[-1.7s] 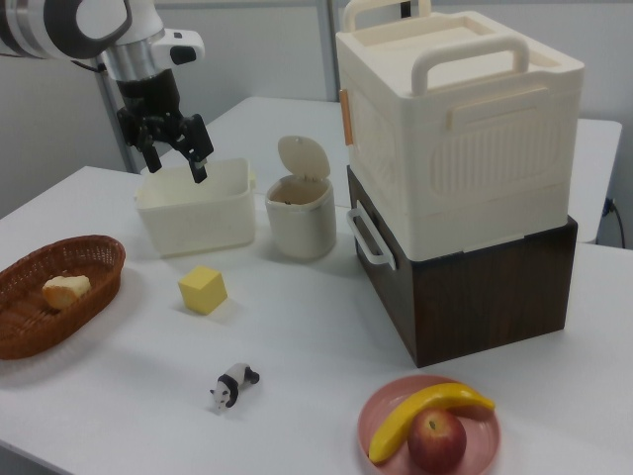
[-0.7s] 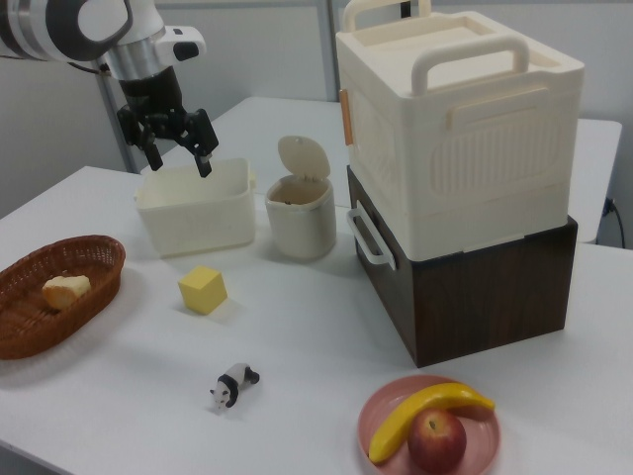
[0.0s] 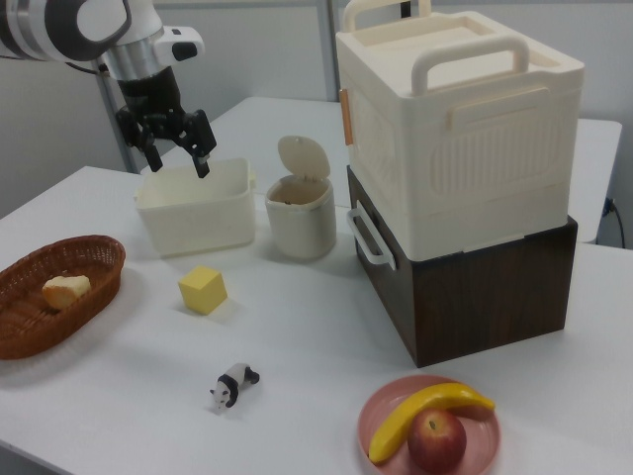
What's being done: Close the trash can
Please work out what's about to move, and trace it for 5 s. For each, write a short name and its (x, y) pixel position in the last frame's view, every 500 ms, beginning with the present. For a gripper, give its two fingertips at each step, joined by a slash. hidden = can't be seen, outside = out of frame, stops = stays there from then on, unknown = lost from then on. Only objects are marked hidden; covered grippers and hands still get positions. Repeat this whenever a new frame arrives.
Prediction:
gripper: (203, 174)/(160, 170) (191, 179)/(176, 178) (191, 159)/(191, 159) (221, 148)/(221, 148) (243, 130)/(242, 130) (260, 120)/(260, 120) (274, 108)/(274, 108) (296, 102)/(296, 102) (309, 106)/(308, 106) (308, 121)/(308, 121) (308, 130)/(308, 130)

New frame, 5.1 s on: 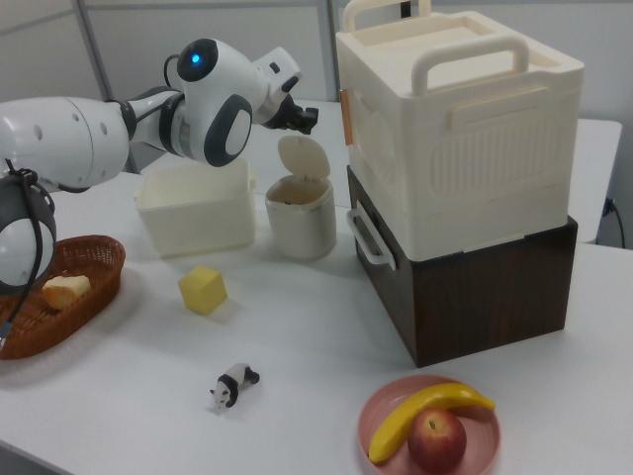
gripper: (308, 130)/(308, 130) (310, 134)/(309, 134) (313, 134)/(313, 134) (317, 120)/(317, 120) (309, 98)/(309, 98) (305, 112)/(304, 112) (301, 118)/(301, 118) (301, 120)/(300, 120) (302, 123)/(302, 123) (301, 126)/(301, 126) (299, 130)/(299, 130)

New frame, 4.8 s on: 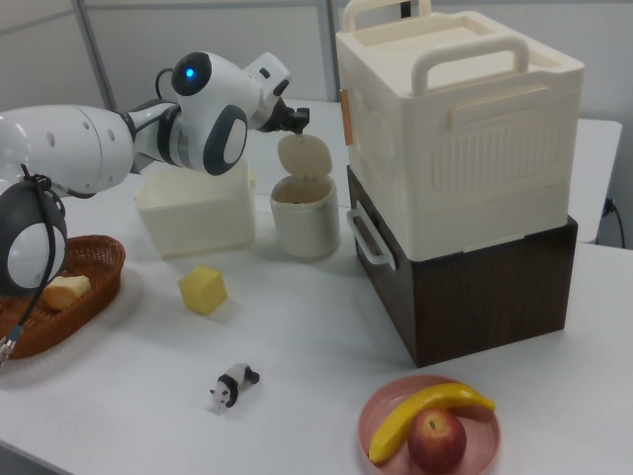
small white lidded trash can: (305, 201) (305, 202) (305, 202) (305, 204) (305, 210) (305, 214) stops
gripper: (300, 129)/(299, 130) (299, 130)/(299, 130) (305, 132)/(305, 132) (306, 137)/(305, 137) (308, 155)/(307, 155) (300, 170)/(299, 170) (300, 186)/(300, 187) (300, 198)/(299, 198) (300, 194)/(300, 194) (277, 161)/(266, 163) (220, 200)/(171, 196)

